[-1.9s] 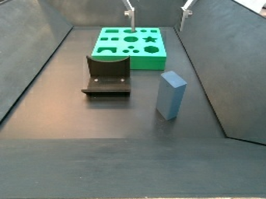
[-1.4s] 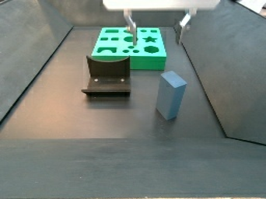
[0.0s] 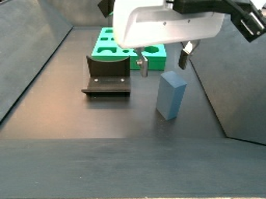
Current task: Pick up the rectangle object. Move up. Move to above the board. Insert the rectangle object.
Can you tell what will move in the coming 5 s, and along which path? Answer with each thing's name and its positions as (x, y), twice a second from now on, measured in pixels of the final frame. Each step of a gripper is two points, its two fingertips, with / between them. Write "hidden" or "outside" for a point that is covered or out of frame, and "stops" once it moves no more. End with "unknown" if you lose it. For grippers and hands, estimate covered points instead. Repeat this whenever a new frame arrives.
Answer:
blue rectangular block: (171, 96) (171, 96) (180, 93) (181, 95) (182, 89) (184, 73) (186, 57) (187, 39) (188, 20) (189, 5) hidden
gripper: (146, 75)/(179, 68) (160, 89)/(189, 80) (172, 94)/(185, 90) (174, 97)/(186, 92) (172, 95)/(186, 91) (177, 80)/(191, 76) (176, 64)/(192, 60) (177, 39)/(195, 36) (182, 0)/outside outside outside

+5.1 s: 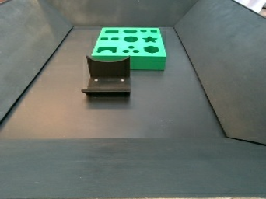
blue rectangular block: hidden hidden hidden hidden hidden hidden hidden hidden hidden (123, 3) (117, 6)
gripper: outside outside outside outside outside outside outside outside outside outside outside/(115, 3)

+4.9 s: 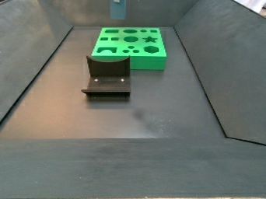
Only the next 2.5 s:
blue rectangular block: (118, 6) (115, 9) (113, 12) (111, 15) (112, 19) (113, 21)
gripper: outside/(116, 1) (114, 10)/(112, 12) (110, 9)/(108, 12) (111, 12)/(109, 15) (112, 16)/(111, 19) (112, 22)/(111, 25)

